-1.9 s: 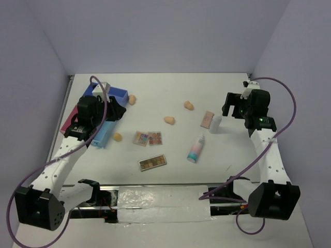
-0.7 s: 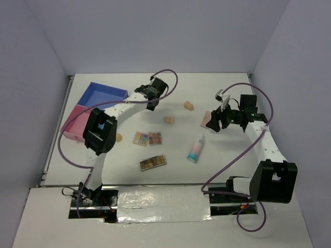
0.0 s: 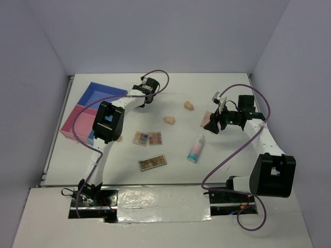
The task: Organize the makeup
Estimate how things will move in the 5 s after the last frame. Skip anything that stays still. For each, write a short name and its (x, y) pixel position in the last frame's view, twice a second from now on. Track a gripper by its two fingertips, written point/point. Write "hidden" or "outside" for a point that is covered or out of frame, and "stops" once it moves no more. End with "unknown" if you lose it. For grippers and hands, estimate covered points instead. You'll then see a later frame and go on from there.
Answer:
round yellow makeup sponge: (117, 137) (117, 137) (117, 137) (117, 137) (117, 137) (117, 137) (117, 137) (117, 137) (117, 137) (117, 129) (107, 124)
robot's left gripper: (128, 102)/(134, 104) (132, 103)/(132, 103) (133, 101)/(133, 101) (105, 125)/(106, 124) (99, 126)/(110, 125) (116, 120)/(118, 120) (116, 136)/(126, 138) (115, 131)/(122, 133) (114, 134)/(121, 136) (119, 130)/(119, 130) (102, 120)/(102, 120)
robot's right gripper: (204, 127)/(209, 119) (203, 127)/(209, 118) (201, 128)/(206, 120) (193, 134)/(196, 125) (192, 134)/(197, 124) (194, 132)/(195, 129) (190, 137)/(193, 130) (190, 136)/(193, 130) (190, 136)/(193, 130) (190, 136)/(193, 130) (187, 136)/(189, 129)

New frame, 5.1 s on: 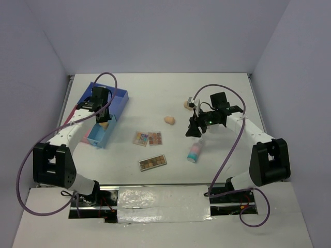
round yellow makeup sponge: (104, 124) (102, 132) (98, 137) (98, 137) (98, 137) (98, 137) (98, 137) (98, 137) (99, 137) hidden hidden
peach makeup sponge: (169, 120) (169, 120) (169, 120) (168, 120) (159, 119) (118, 125) (98, 125) (95, 128) (98, 131) hidden hidden
robot's left gripper: (103, 120)/(103, 120) (98, 120)/(108, 119) (95, 113)/(110, 110) (90, 116)/(106, 112) (91, 122)/(104, 117) (89, 120)/(96, 118) (81, 130)/(90, 126) (79, 133)/(88, 129) (87, 132)/(91, 130) (94, 130)/(104, 126) (100, 132)/(109, 128)
robot's right gripper: (186, 135)/(188, 128) (183, 133)/(187, 126) (168, 124)/(177, 120) (169, 122)/(175, 120) (162, 120)/(163, 120) (114, 124)/(114, 123) (100, 127)/(101, 124) (95, 133)/(98, 124) (113, 120)/(117, 107) (173, 112)/(178, 101) (188, 112)/(193, 102)

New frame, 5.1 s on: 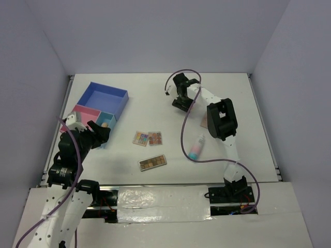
peach makeup sponge: (189, 105) hidden (158, 111) (104, 118) (97, 121) (97, 134) hidden hidden hidden hidden hidden
robot's left gripper: (100, 132)/(109, 128) (100, 131)/(110, 128) (99, 131)/(107, 127) (88, 133)/(97, 129) (82, 135)/(93, 130) (84, 137)/(95, 131) (116, 133)/(116, 133) (130, 137)/(144, 136) (129, 140)/(144, 141) (133, 135)/(148, 138) (134, 135)/(148, 138)
robot's right gripper: (189, 112)/(194, 103) (189, 107)/(191, 105) (155, 118)/(155, 116) (104, 121)/(105, 120) (93, 128)/(96, 123) (93, 129)/(99, 119) (137, 96)/(139, 90) (168, 112)/(173, 104) (169, 113)/(175, 106) stops

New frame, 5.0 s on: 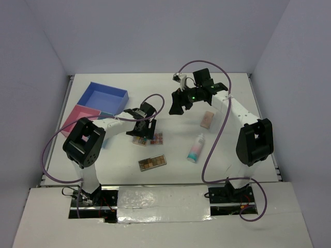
multicolor eyeshadow palette: (141, 138) (140, 138) (137, 128) (93, 118) (83, 126) (84, 127) hidden hidden (84, 128) stops
robot's left gripper: (134, 135)/(148, 138) (135, 136)/(148, 138) (130, 124)/(144, 126) (80, 118)/(94, 113) (75, 125)/(88, 120) (74, 124)/(89, 118) (102, 114)/(107, 113) (121, 124)/(133, 122) (123, 130)/(135, 128) (122, 130)/(134, 128) (120, 131)/(132, 129)
robot's right gripper: (170, 113)/(176, 106) (170, 114)/(176, 107) (170, 114)/(176, 107) (169, 117)/(175, 109) (169, 118)/(174, 111) (169, 119)/(174, 111) (173, 119)/(181, 112) (185, 111)/(196, 103) (200, 98)/(215, 96) (204, 109)/(219, 112) (202, 117)/(216, 121)

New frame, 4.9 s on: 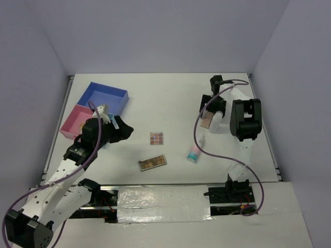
pink rectangular makeup case: (207, 119) (206, 118) (191, 109) (136, 94) (100, 104) (85, 113) (87, 114) (88, 123) hidden (89, 127) (89, 127)
robot's left gripper: (120, 131)/(132, 128) (120, 132)/(132, 129) (115, 125)/(129, 122) (104, 116)/(119, 113) (99, 120)/(112, 115) (92, 126)/(105, 120) (89, 129)/(102, 123) (91, 129)/(101, 124) (122, 124)/(123, 123) (147, 129)/(160, 128) (150, 136)/(165, 136)
robot's right gripper: (202, 117)/(216, 121) (203, 118)/(212, 120) (192, 103)/(199, 105) (130, 97)/(135, 93) (97, 106)/(101, 102) (82, 113)/(88, 110) (84, 113)/(91, 112) (81, 115)/(92, 113) (122, 88)/(128, 82) (178, 73)/(188, 63) (189, 92)/(199, 87)

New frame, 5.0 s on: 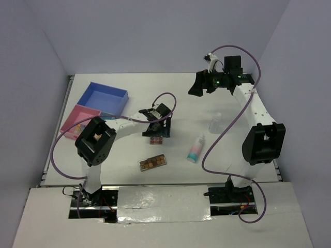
square nine-pan eyeshadow palette: (157, 138) (155, 137) (150, 134) (109, 122) (86, 125) (82, 128) (82, 129) hidden hidden (82, 129) hidden
long brown eyeshadow palette: (153, 163) (153, 163) (153, 163) (153, 163) (153, 163) (153, 163) (153, 163) (153, 163) (153, 163) (133, 152) (98, 134)
robot's left gripper: (150, 136)/(165, 136) (149, 135)/(163, 136) (147, 136)/(158, 137) (101, 109)/(113, 105) (75, 124)/(88, 118) (71, 120)/(85, 114) (80, 118)/(85, 115) (84, 122)/(93, 118) (85, 126)/(93, 121) (80, 115)/(88, 110) (76, 116)/(86, 111)
robot's right gripper: (189, 92)/(199, 87) (188, 91)/(198, 87) (186, 95)/(195, 90) (172, 126)/(174, 112) (164, 140)/(163, 125) (160, 153)/(156, 137) (156, 166)/(150, 150) (152, 171)/(148, 156) (150, 169)/(148, 160) (129, 157)/(127, 147) (90, 134)/(92, 124)

